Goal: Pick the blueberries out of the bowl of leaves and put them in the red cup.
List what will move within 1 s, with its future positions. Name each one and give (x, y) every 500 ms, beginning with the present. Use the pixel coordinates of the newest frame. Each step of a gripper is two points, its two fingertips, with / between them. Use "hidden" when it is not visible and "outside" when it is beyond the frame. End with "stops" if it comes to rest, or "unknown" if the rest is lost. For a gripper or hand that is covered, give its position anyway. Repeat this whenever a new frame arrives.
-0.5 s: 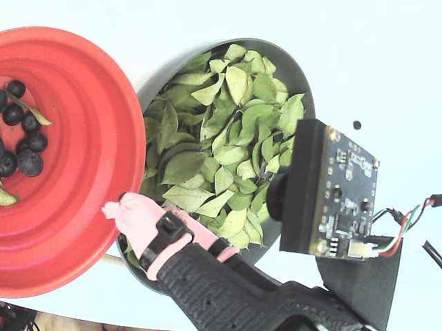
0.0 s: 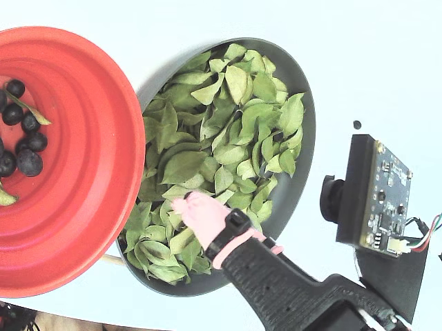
gripper: (208, 205)/(197, 200) (252, 202)/(244, 195) (302, 191)/(297, 184)

